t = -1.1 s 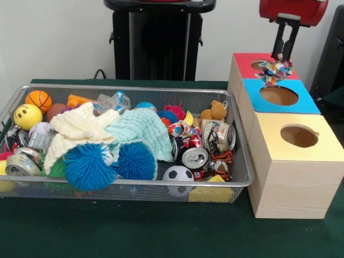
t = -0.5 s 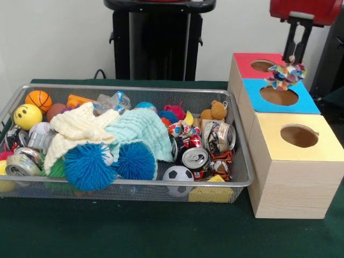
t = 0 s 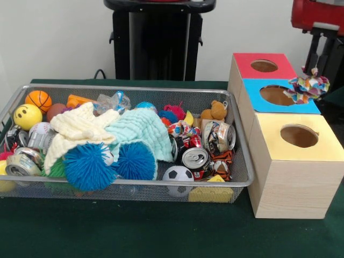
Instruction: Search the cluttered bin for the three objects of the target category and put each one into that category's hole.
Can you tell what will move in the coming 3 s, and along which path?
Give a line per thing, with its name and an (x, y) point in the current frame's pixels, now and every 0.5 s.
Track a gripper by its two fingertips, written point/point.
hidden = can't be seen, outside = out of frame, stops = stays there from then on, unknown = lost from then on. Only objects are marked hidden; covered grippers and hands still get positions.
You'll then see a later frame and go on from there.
multicolored crumpled paper ball: (307, 88) (304, 100) (279, 104) (280, 111) (309, 118) (311, 127) (284, 138)
gripper: (310, 74)/(310, 74) (305, 85)/(305, 85) (273, 89)/(273, 89) (279, 96)/(279, 96) (321, 104)/(321, 104) (314, 114)/(314, 114) (267, 132)/(267, 132)

